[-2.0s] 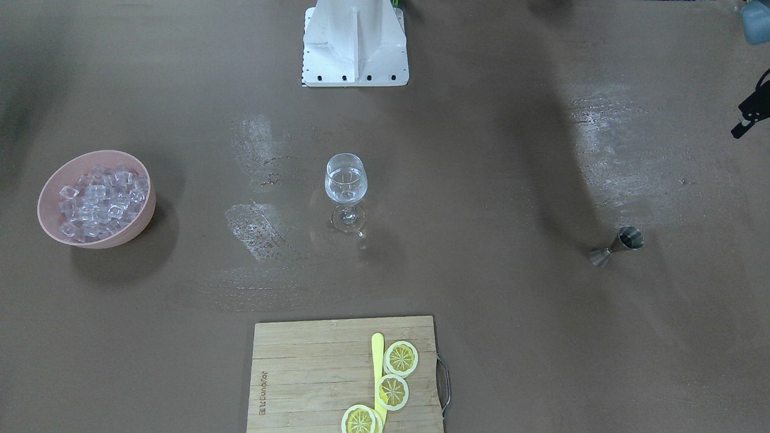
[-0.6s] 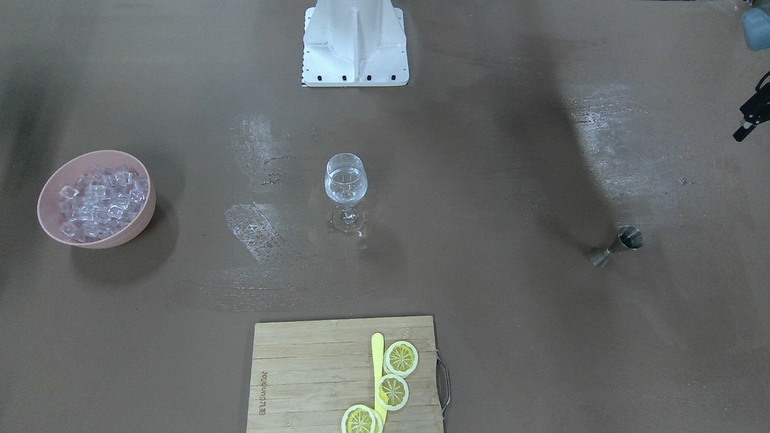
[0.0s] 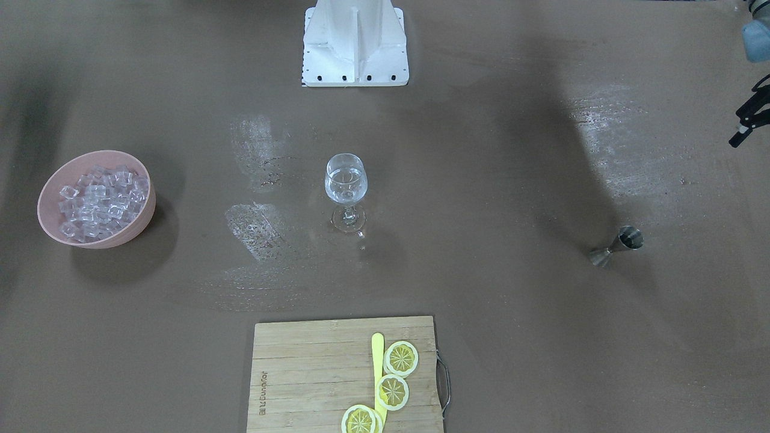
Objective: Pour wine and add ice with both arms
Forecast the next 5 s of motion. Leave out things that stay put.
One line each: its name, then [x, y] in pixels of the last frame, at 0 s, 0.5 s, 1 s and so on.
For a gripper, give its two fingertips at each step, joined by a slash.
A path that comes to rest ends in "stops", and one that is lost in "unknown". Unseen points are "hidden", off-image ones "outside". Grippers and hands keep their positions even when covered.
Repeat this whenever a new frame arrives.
robot's left gripper: outside/[733, 148] [755, 216]/[709, 193] [705, 231]/[664, 205] [660, 242]/[622, 214] [649, 247]/[611, 218] [648, 251]/[609, 225] [635, 251]/[597, 226] [630, 258]/[591, 233] [632, 264]/[593, 240] [624, 265]/[589, 244] [609, 260]/[595, 251]

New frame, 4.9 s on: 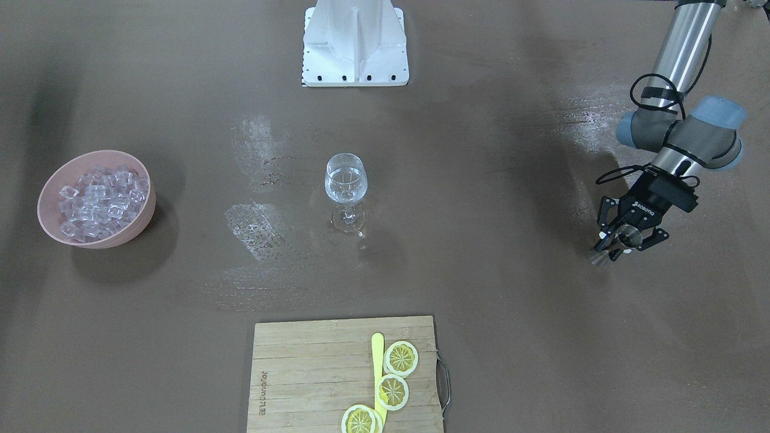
steel jigger: [616, 245] [611, 243] [606, 240] [566, 240] [511, 241] [472, 232] [433, 222] [406, 209] [385, 192] [370, 192] [367, 195]
robot's left gripper: [612, 262]/[593, 249] [601, 256]/[592, 249] [588, 252]/[579, 244] [575, 259]/[566, 252] [505, 259]/[496, 251] [446, 250]/[437, 241] [419, 239]/[412, 230] [392, 217]/[385, 209] [381, 207]/[375, 200] [367, 206]/[363, 201] [365, 212]/[363, 209]

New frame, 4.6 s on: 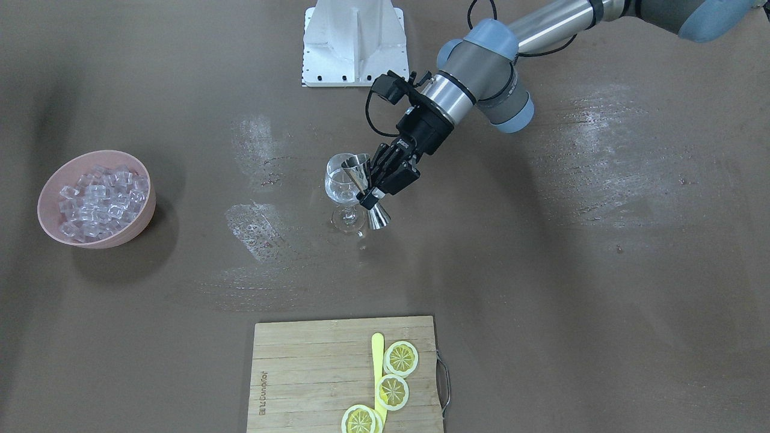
steel jigger: [366, 192] [368, 195] [370, 198] [371, 200] [366, 196] [364, 194] [365, 194] [364, 190] [388, 188] [481, 212] [539, 231]
robot's left gripper: [363, 207]/[360, 203] [368, 214]/[366, 211] [371, 216]/[370, 214] [367, 214]/[368, 214] [361, 209]/[363, 210] [360, 207]/[363, 209] [361, 206]/[365, 209] [361, 201]/[366, 205] [382, 200]/[384, 204] [480, 224]/[474, 224] [557, 240]/[545, 239]

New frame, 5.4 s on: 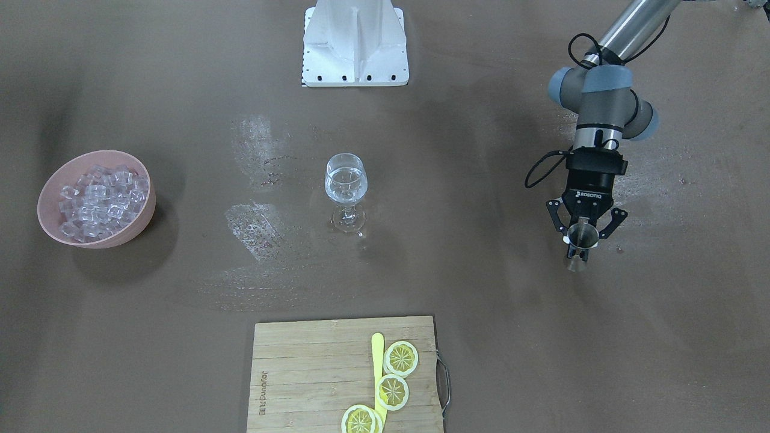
steel jigger: [581, 244] [621, 264] [650, 277] [651, 273] [652, 269] stops
robot's left gripper: [584, 262]/[572, 260] [630, 284]/[618, 283] [650, 288]/[639, 287] [654, 288]/[639, 288] [672, 278]/[629, 276] [685, 253]/[644, 249] [687, 222]/[649, 213] [762, 215]/[721, 206] outside stops
robot's right gripper: outside outside outside outside outside [0, 183]/outside [2, 188]/outside [3, 189]/outside [45, 188]/outside [81, 185]/[33, 194] [109, 186]/[64, 195]

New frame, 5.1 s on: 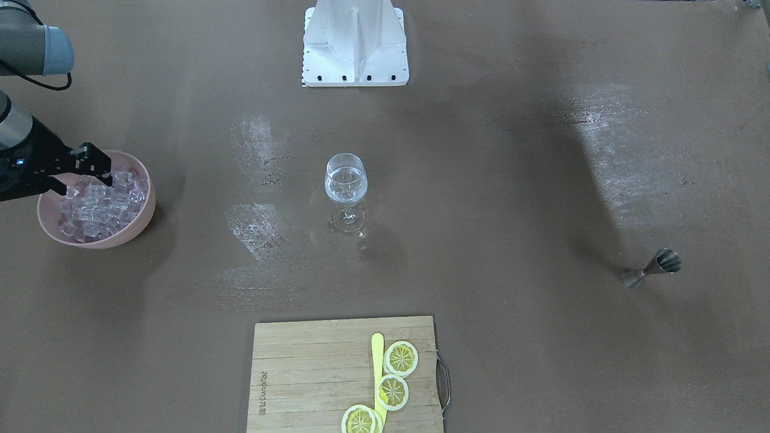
clear ice cube: [97, 190] [97, 190] [97, 189] [131, 183] [215, 168] [289, 161] [343, 162] [344, 170] [345, 178] stops
robot's right gripper: [111, 186]/[67, 195] [117, 187]/[79, 195] [109, 190]/[95, 193] [105, 186]/[91, 190] [203, 174]/[187, 177] [326, 153]/[311, 155] [356, 157]/[341, 159] [362, 155]/[339, 157] [333, 156]/[283, 162] [173, 197]/[118, 207] [15, 204]/outside

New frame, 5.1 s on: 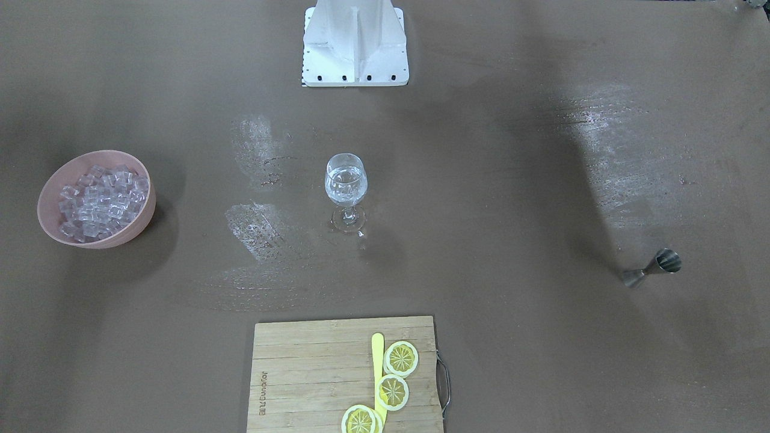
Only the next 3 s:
robot's left gripper: outside outside outside/[768, 174] outside/[762, 184] outside/[767, 173] outside/[769, 177] outside

